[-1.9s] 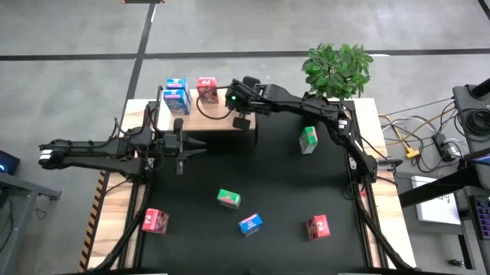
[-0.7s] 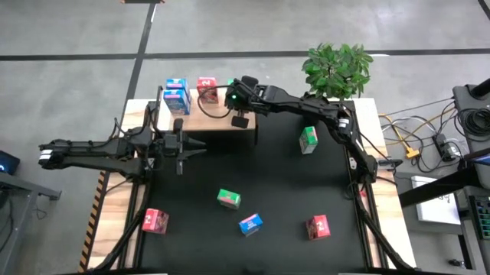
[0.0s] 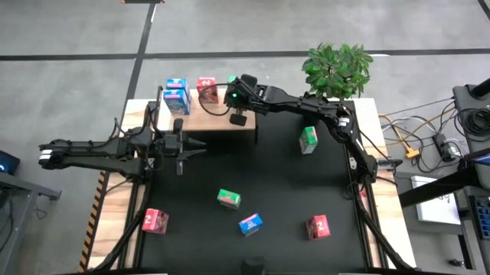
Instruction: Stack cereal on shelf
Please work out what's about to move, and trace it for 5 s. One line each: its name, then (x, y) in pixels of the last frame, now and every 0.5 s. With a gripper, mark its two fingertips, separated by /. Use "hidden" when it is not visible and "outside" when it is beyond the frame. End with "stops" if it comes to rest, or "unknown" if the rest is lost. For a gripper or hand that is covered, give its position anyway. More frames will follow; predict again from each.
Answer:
green cereal box: (229, 199) (229, 199) (229, 199) (229, 199) (229, 199) (229, 199) (229, 199) (229, 199) (229, 199) (230, 179) (232, 129)
left gripper: (207, 144)/(207, 150) (207, 144)/(207, 150) (207, 144)/(207, 150) (207, 144)/(207, 150) (207, 144)/(207, 150) (209, 153)/(209, 159) (219, 178)/(216, 186) (224, 189)/(219, 201) (228, 192)/(222, 205) (229, 173)/(226, 184) (228, 123)/(230, 134)
right gripper: (237, 94)/(237, 84) (237, 95)/(238, 85) (238, 96)/(239, 83) (238, 103)/(239, 88) (237, 119)/(238, 104) (247, 164)/(244, 150) (259, 174)/(258, 164) (266, 174)/(266, 169) (268, 174)/(268, 170) (269, 172)/(269, 168) (273, 166)/(273, 164)

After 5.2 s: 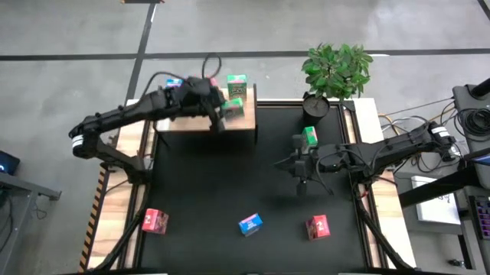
green cereal box: (233, 109) (238, 105) (238, 104) stops
left gripper: (228, 103)/(232, 114) (234, 99)/(237, 108) (234, 97)/(237, 107) (232, 92)/(237, 105) (229, 102)/(232, 112) (226, 112)/(228, 120) (225, 114)/(226, 120) (226, 106)/(228, 109) (227, 99)/(229, 102) (232, 115)/(233, 117) (234, 107)/(235, 109)

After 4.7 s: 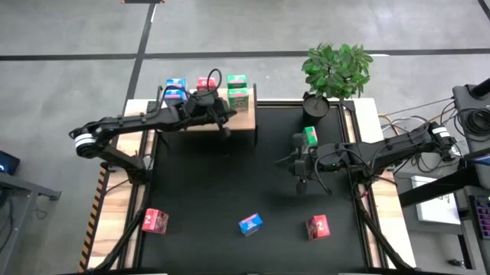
left gripper: (237, 111)/(237, 112) (233, 104)/(234, 106) (242, 106)/(243, 108) (242, 103)/(243, 105) (242, 102)/(243, 103) (242, 102)/(243, 103) (226, 127)/(223, 129) (200, 170)/(191, 173) (173, 212)/(158, 216) (167, 222)/(148, 222) (166, 225)/(148, 224)

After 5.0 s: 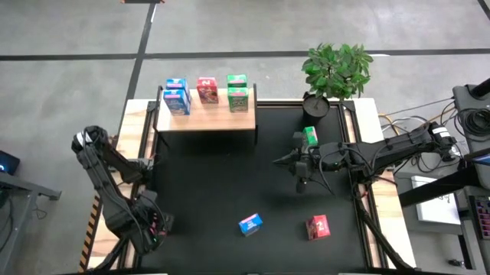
red cereal box: (155, 222) (157, 223) (157, 223) (157, 223) (163, 220) (185, 206) (206, 181) (214, 149) (215, 120) (210, 105) (209, 104)
left gripper: (166, 225)/(148, 224) (164, 221)/(149, 224) (162, 219)/(153, 227) (162, 218)/(155, 228) (165, 215)/(159, 226) (186, 201)/(179, 212) (207, 176)/(200, 187) (212, 143)/(210, 155) (211, 114)/(213, 125) (207, 99)/(210, 108) (209, 98)/(210, 109)

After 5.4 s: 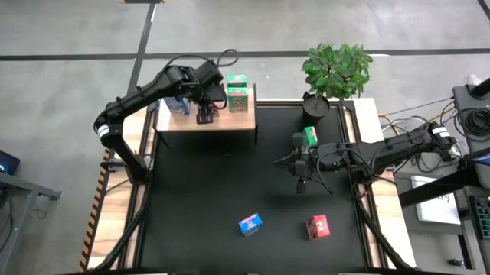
left gripper: (209, 95)/(210, 110) (211, 100)/(211, 115) (212, 105)/(213, 120) (213, 113)/(215, 127) (213, 121)/(216, 134) (213, 140)/(215, 151) (213, 166)/(212, 175) (211, 183)/(209, 190) (202, 167)/(202, 174) (194, 157)/(194, 164) (193, 157)/(193, 163)
right gripper: (273, 163)/(273, 161) (273, 163)/(273, 161) (273, 163)/(273, 161) (273, 163)/(273, 161) (273, 163)/(273, 161) (277, 162)/(277, 160) (284, 162)/(283, 158) (293, 158)/(292, 151) (301, 148)/(304, 136) (304, 144)/(310, 131) (305, 145)/(311, 133)

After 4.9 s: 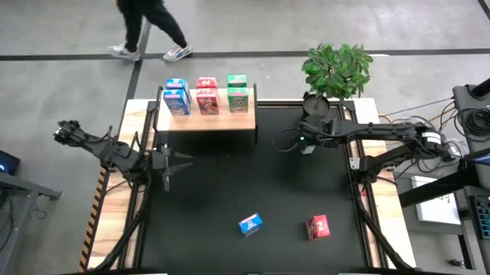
green cereal box: (309, 140) (309, 140) (302, 136) (270, 134) (238, 133) (235, 115) stops
right gripper: (305, 145)/(311, 133) (305, 143)/(311, 134) (299, 138)/(304, 130) (270, 137)/(274, 127) (241, 135)/(244, 125) (237, 118)/(239, 108) (236, 115)/(237, 105) (236, 121)/(237, 110) (236, 127)/(237, 115) (235, 131)/(237, 119) (234, 131)/(235, 121)

